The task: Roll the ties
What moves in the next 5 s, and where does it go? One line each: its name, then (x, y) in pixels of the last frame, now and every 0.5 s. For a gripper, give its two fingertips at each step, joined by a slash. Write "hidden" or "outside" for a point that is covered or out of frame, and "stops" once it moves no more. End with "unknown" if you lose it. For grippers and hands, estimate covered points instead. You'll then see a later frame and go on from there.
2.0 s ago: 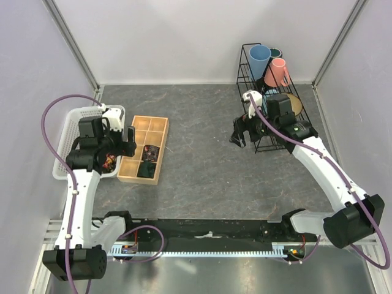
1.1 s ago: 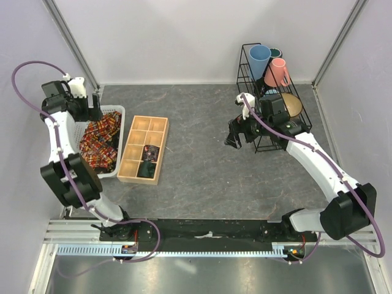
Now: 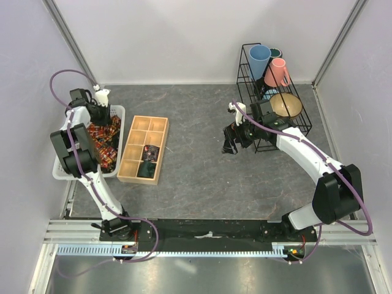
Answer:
red and orange patterned tie: (100, 142) (100, 135) (118, 96) (166, 117) (211, 158) (209, 170) (202, 179) (201, 180) (197, 179) (198, 176) (234, 170)
robot's left gripper: (109, 122)/(111, 123) (94, 94)/(94, 94) (113, 73)/(113, 73) (162, 92)/(162, 92) (200, 131)/(200, 131) (160, 143)/(167, 161) (211, 161)/(214, 173) (220, 173)/(220, 174) (177, 130)/(177, 130) (159, 138)/(159, 138) (176, 154)/(176, 154)
robot's right gripper: (222, 151)/(235, 141) (223, 151)/(235, 142) (224, 151)/(236, 141) (236, 146)/(249, 134) (247, 146)/(261, 136) (244, 170)/(255, 160) (258, 162)/(271, 155) (264, 170)/(275, 158) (229, 182)/(235, 167) (217, 186)/(217, 186) (277, 171)/(277, 171)

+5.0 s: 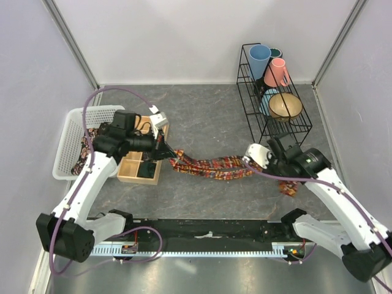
red and orange patterned tie: (236, 170) (248, 185) (250, 183) stops
robot's left gripper: (176, 154)/(176, 154) (172, 165)/(172, 165) (171, 159)/(178, 171) (190, 172)/(191, 187) (201, 172)/(202, 183) (205, 168)/(206, 176) (211, 167)/(211, 175) (212, 169)/(211, 177) (209, 167)/(208, 174) (208, 169)/(208, 176) (207, 170)/(206, 178)
robot's right gripper: (278, 171)/(278, 171) (290, 188)/(290, 188) (281, 182)/(282, 171) (313, 181)/(320, 175) (320, 204)/(326, 201) (318, 202)/(321, 200) (309, 188)/(314, 183) (294, 191)/(298, 184) (294, 195)/(298, 189) (294, 193)/(299, 186) (298, 191)/(298, 190)

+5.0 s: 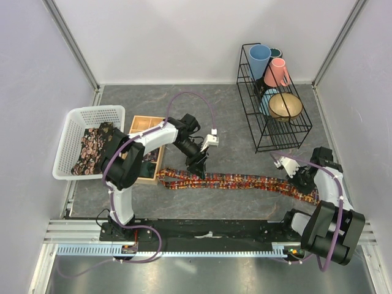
red and orange patterned tie: (251, 183) (251, 183) (252, 183) (253, 183) (255, 182) (258, 182) (262, 182) (266, 182) stops
robot's left gripper: (205, 171)/(205, 179) (185, 183)/(184, 191) (170, 184)/(167, 193) (176, 171)/(176, 171) (178, 164)/(178, 164) (179, 162)/(179, 162) (179, 159)/(179, 159) (182, 156)/(182, 156) (187, 156)/(188, 171) (196, 149)/(197, 168) (195, 153)/(195, 172)
robot's right gripper: (298, 190)/(298, 190) (299, 189)/(299, 189) (299, 189)/(299, 189) (301, 188)/(301, 188) (300, 189)/(303, 184) (299, 189)/(300, 187) (305, 188)/(305, 188) (312, 190)/(312, 190) stops

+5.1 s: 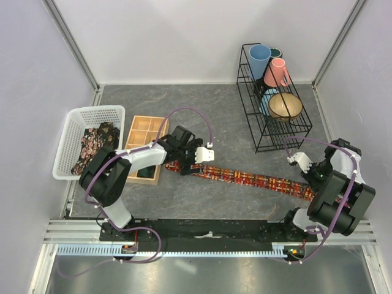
robot's left gripper: (195, 153)/(195, 171) (190, 150)/(191, 169) (187, 153)/(188, 172) (192, 134)/(195, 155) (187, 140)/(187, 159) (176, 165)/(173, 180) (173, 171)/(172, 180) (173, 171)/(172, 179) (173, 172)/(172, 178) (172, 176)/(171, 186) (174, 170)/(173, 185)
robot's right gripper: (313, 192)/(313, 192) (322, 196)/(322, 196) (328, 192)/(329, 192) (324, 172)/(338, 157) (255, 153)/(263, 139) (264, 196)/(268, 184) (270, 194)/(271, 180) (306, 196)/(306, 195) (323, 203)/(323, 203) (325, 193)/(326, 189) (286, 163)/(288, 155)

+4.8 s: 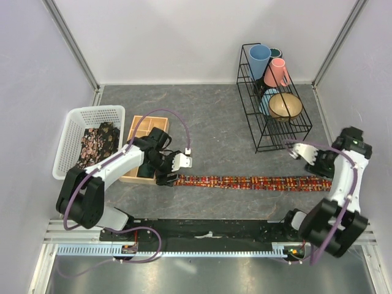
robot's left gripper: (174, 171)/(173, 185) (174, 171)/(173, 186) (176, 173)/(175, 188) (175, 175)/(174, 189) (175, 176)/(174, 187) (175, 176)/(174, 185) (174, 174)/(173, 185) (175, 175)/(175, 182) (187, 173)/(187, 180) (196, 174)/(196, 181) (198, 173)/(197, 180)
robot's right gripper: (319, 176)/(321, 168) (232, 159)/(235, 155) (221, 180)/(230, 171) (237, 193)/(242, 175) (238, 191)/(240, 177) (236, 186)/(240, 170) (218, 177)/(224, 162) (209, 178)/(209, 178) (209, 182)/(209, 182) (204, 174)/(208, 172) (201, 173)/(203, 173)

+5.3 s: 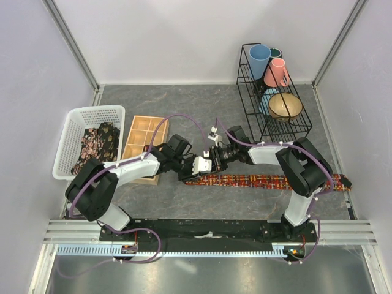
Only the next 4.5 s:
robot's left gripper: (198, 173)/(198, 180) (199, 170)/(199, 181) (190, 173)/(189, 183) (195, 174)/(194, 180) (199, 175)/(198, 182) (190, 174)/(189, 187) (194, 173)/(193, 181) (206, 177)/(205, 183) stops
robot's right gripper: (202, 174)/(203, 174) (202, 175)/(202, 175) (205, 177)/(205, 177) (202, 175)/(207, 175) (205, 177)/(207, 176) (209, 179)/(209, 179) (209, 179)/(209, 179) (209, 179)/(209, 179) (208, 177)/(209, 177) (210, 175)/(214, 175)

